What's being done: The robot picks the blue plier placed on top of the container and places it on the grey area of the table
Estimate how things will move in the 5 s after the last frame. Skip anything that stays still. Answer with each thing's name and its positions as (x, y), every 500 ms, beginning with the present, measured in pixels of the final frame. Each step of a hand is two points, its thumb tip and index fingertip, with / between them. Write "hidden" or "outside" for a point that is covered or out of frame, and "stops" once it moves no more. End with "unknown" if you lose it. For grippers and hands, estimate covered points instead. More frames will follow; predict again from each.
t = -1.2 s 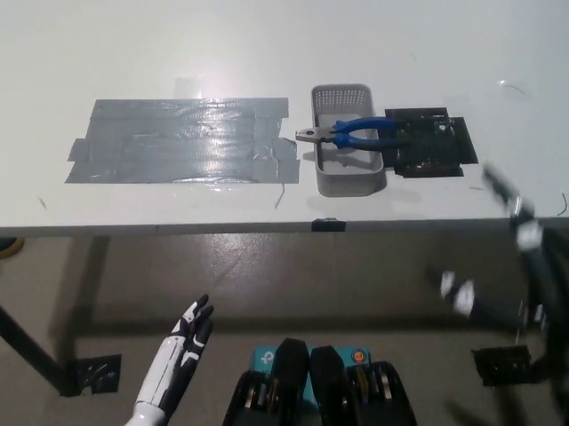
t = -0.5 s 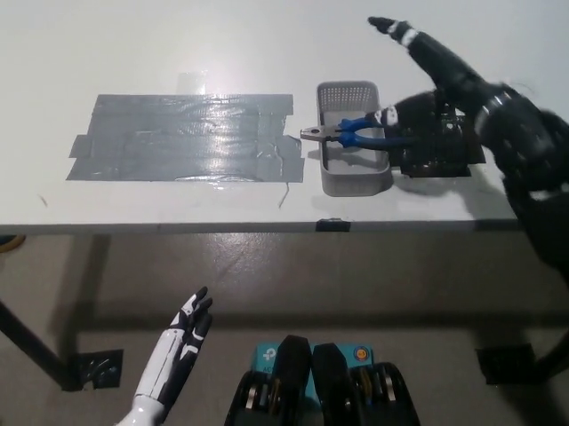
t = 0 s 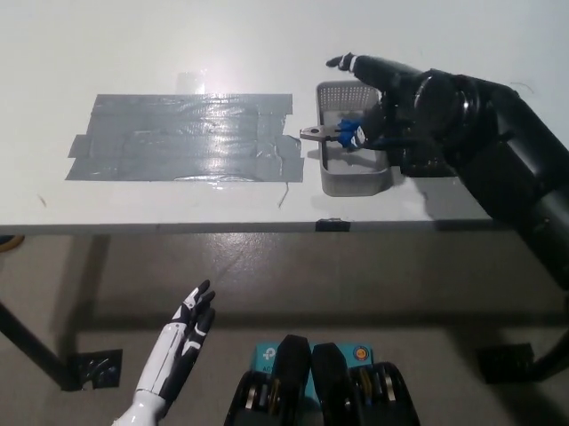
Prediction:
blue-handled pliers: (357, 134) (357, 134) (357, 134) (357, 134) (357, 134) (357, 133) (359, 123) (365, 82) (311, 80) (252, 96) (241, 133)
left robot hand: (212, 310)/(208, 281) (214, 310)/(209, 280) (216, 308)/(211, 278) (218, 307)/(213, 277) (219, 305)/(213, 275) (219, 301)/(214, 271) (220, 299)/(214, 268) (220, 295)/(215, 264) (223, 294)/(217, 262) (227, 293)/(221, 260) (238, 293)/(233, 258)
right robot hand: (349, 147)/(326, 64) (358, 162)/(327, 84) (369, 165)/(336, 89) (374, 168)/(343, 96) (374, 170)/(343, 104) (369, 164)/(347, 116) (366, 152)/(351, 112) (371, 109)/(358, 70) (324, 102)/(304, 64) (270, 112)/(244, 74) (252, 145)/(225, 92)

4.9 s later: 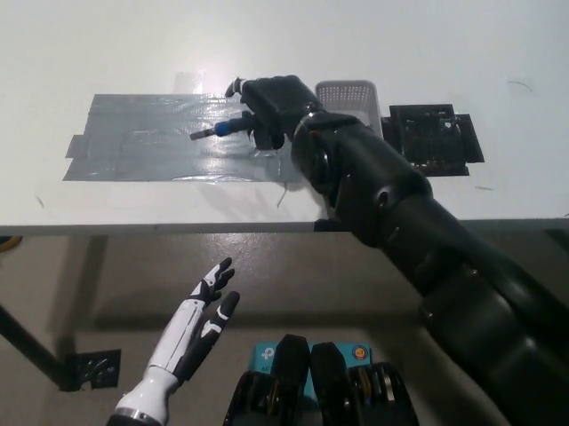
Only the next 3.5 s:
blue-handled pliers: (238, 125) (252, 166) (260, 165) stops
left robot hand: (236, 293)/(230, 258) (248, 292)/(243, 256) (251, 292)/(247, 256) (251, 291)/(246, 257) (246, 286)/(241, 256) (233, 270)/(228, 242) (220, 264)/(216, 236) (218, 272)/(213, 244)
right robot hand: (253, 142)/(227, 95) (249, 156)/(219, 80) (253, 77)/(242, 34) (298, 15)/(309, 0) (391, 81)/(406, 1) (438, 221)/(462, 88) (410, 340)/(455, 232) (412, 351)/(456, 257)

